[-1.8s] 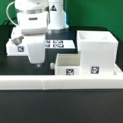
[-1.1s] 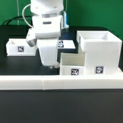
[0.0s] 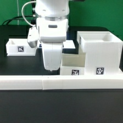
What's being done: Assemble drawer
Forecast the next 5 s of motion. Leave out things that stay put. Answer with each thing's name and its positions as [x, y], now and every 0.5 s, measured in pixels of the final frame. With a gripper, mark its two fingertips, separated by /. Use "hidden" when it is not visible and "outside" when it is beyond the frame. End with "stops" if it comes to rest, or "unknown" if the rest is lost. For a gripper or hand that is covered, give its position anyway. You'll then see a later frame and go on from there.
white drawer with knob: [73, 66] [73, 66] [73, 66] [73, 66] [75, 66] [78, 66] stops
gripper: [51, 69]/[51, 58] [51, 71]/[52, 59] [49, 71]/[48, 58] [49, 69]/[48, 56] [59, 70]/[59, 56] [61, 69]/[61, 55] [61, 69]/[61, 55] [48, 65]/[49, 51] [46, 63]/[47, 50] [52, 63]/[54, 49] [49, 65]/[51, 51]

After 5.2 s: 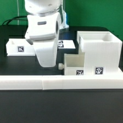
gripper: [54, 65]/[55, 52] [56, 66]/[56, 52] [56, 66]/[56, 52] [56, 65]/[58, 52] [56, 65]/[58, 52] [57, 67]/[58, 53] [54, 66]/[59, 52] [50, 66]/[51, 51] [52, 66]/[51, 51] [54, 65]/[53, 49] [59, 66]/[58, 49]

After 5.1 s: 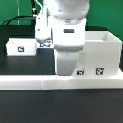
white drawer with knob: [78, 67] [83, 67] [86, 67] [86, 67] [86, 67] [86, 67] [86, 67] [90, 67] [93, 67] stops
gripper: [60, 67]/[59, 49] [69, 67]/[69, 49] [69, 67]/[69, 49] [61, 57]/[60, 42] [59, 59]/[59, 43] [57, 59]/[59, 43] [57, 64]/[60, 48] [69, 64]/[72, 48] [66, 65]/[68, 48] [50, 60]/[52, 44] [47, 48]/[51, 37]

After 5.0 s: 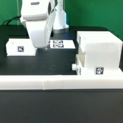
gripper: [47, 48]/[51, 37] [47, 50]/[51, 39] [36, 44]/[49, 36] [35, 40]/[52, 35] [34, 36]/[52, 35] [30, 38]/[47, 38] [27, 41]/[44, 40] [29, 47]/[45, 46] [30, 48]/[43, 47] [35, 47]/[37, 47] [36, 47]/[37, 47]

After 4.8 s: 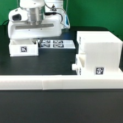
white drawer with knob: [24, 47] [29, 46] [37, 42] [40, 45] [46, 48] [51, 51] [55, 52] [54, 51] [53, 51] [54, 52] [54, 53]
gripper: [36, 47]/[37, 47] [38, 45]/[40, 45] [49, 41]/[50, 41] [50, 43]/[51, 43] [50, 46]/[50, 45] [49, 46]/[49, 46] [46, 48]/[46, 47] [45, 47]/[45, 47] [45, 48]/[45, 47] [46, 48]/[46, 48] [48, 50]/[48, 50]

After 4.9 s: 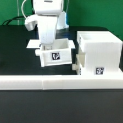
white drawer with knob: [55, 52] [54, 53] [54, 53] [51, 53] [51, 54] [57, 53] [58, 53] [57, 53] [59, 54] [61, 54] [63, 55]
gripper: [47, 50]/[47, 50] [47, 50]/[47, 50] [47, 51]/[47, 50] [44, 51]/[44, 50] [45, 51]/[45, 50] [51, 50]/[51, 50] [51, 50]/[52, 50] [50, 49]/[51, 49] [53, 51]/[53, 50] [54, 52]/[54, 52] [56, 52]/[56, 51]

